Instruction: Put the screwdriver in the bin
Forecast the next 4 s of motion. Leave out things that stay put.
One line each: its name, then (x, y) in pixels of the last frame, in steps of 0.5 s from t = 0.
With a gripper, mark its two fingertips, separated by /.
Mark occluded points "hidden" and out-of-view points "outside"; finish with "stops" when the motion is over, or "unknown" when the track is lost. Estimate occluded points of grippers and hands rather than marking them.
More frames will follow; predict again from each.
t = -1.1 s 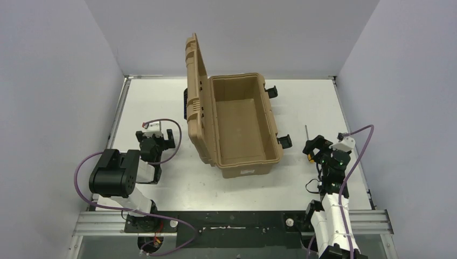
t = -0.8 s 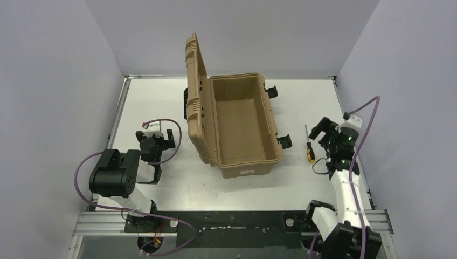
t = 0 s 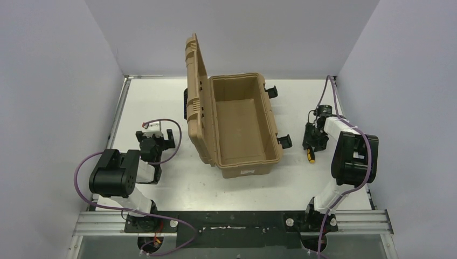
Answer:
screwdriver with black and yellow handle: (309, 145) (290, 124) (253, 89) (243, 111) (240, 127) (239, 132) stops
right gripper: (305, 147)/(319, 150) (288, 128)/(295, 130) (252, 98)/(259, 99) (240, 117)/(248, 117) (237, 131)/(245, 132) (228, 128)/(248, 129) (245, 110)/(264, 111) (292, 120)/(307, 125) (296, 148)/(308, 152)

